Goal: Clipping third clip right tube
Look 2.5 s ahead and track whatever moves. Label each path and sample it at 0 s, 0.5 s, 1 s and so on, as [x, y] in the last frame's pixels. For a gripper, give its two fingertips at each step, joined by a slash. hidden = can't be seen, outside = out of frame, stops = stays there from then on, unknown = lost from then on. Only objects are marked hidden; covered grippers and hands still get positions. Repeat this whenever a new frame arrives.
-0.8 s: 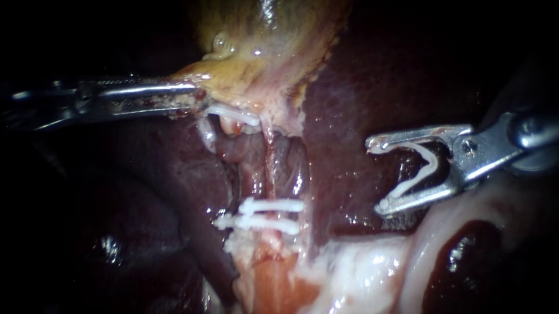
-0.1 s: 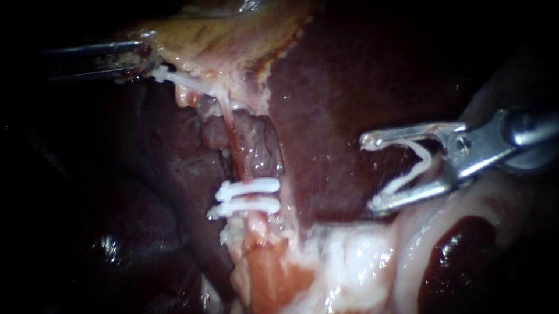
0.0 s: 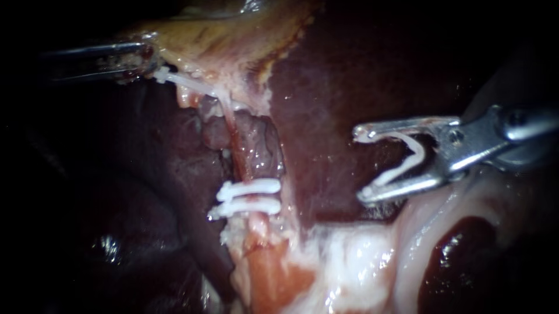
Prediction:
white surgical clip: [396, 160] [297, 130] [242, 134] [229, 140] [231, 133] [238, 133]
yellow gallbladder: [233, 37] [240, 40] [245, 41] stops
left gripper: [155, 52]/[157, 69] [162, 55]/[162, 72] [166, 58]/[166, 76] stops
right gripper: [354, 133]/[359, 196] [265, 110]/[258, 159] [212, 111]/[201, 162] [194, 124]/[182, 169] [190, 133]/[190, 147] [198, 133]/[197, 148]

